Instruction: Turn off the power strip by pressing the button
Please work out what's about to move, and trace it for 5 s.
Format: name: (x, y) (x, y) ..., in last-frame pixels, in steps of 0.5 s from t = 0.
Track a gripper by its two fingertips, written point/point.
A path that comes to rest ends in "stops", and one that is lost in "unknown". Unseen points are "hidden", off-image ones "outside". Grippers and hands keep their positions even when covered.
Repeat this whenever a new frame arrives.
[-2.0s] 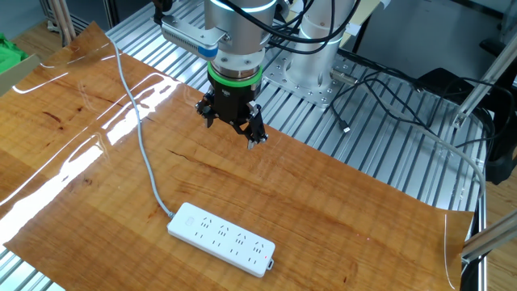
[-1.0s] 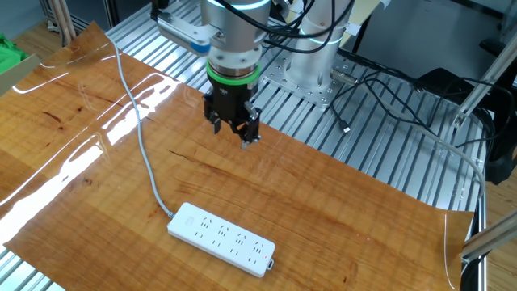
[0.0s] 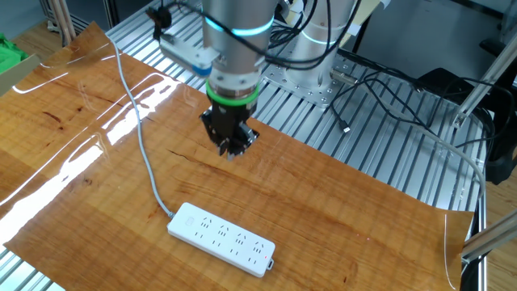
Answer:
gripper: (228, 156)/(226, 155) (224, 170)/(214, 164) (214, 185)/(199, 176) (203, 194)/(188, 185) (194, 205)/(180, 195) (189, 209)/(175, 200) (189, 209)/(175, 200) (189, 210)/(175, 200) (190, 208)/(176, 198) (192, 209)/(174, 196) (193, 212)/(173, 196)

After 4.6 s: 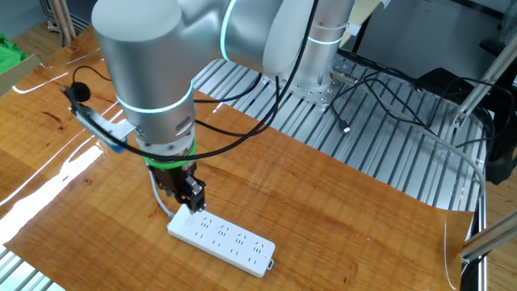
gripper: (193, 211)/(173, 195) (193, 211)/(173, 195) (188, 211)/(174, 201) (187, 218)/(173, 208) (190, 220)/(170, 205) (190, 220)/(170, 206) stops

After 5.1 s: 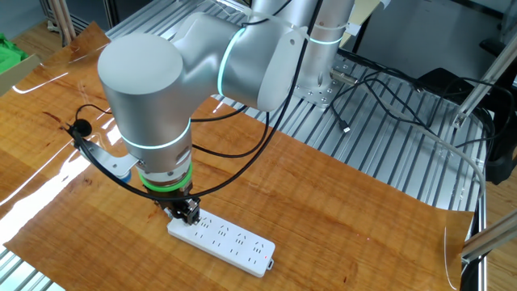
gripper: (187, 222)/(167, 208) (188, 222)/(167, 208) (189, 219)/(168, 206) (189, 221)/(168, 207) (192, 225)/(171, 212) (191, 217)/(170, 204) (188, 216)/(167, 203) (189, 216)/(168, 203) (193, 219)/(172, 206) (191, 214)/(168, 200) (191, 211)/(162, 192)

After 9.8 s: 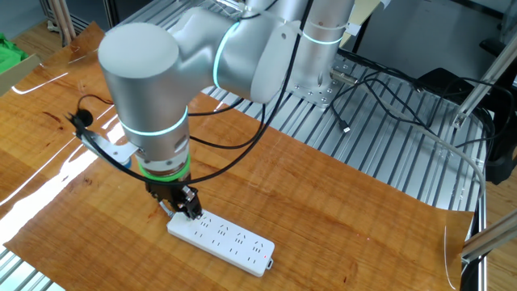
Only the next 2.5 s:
gripper: (190, 218)/(162, 201) (190, 220)/(163, 202) (188, 214)/(161, 197) (188, 207)/(160, 189) (185, 204)/(158, 186) (182, 207)/(158, 191)

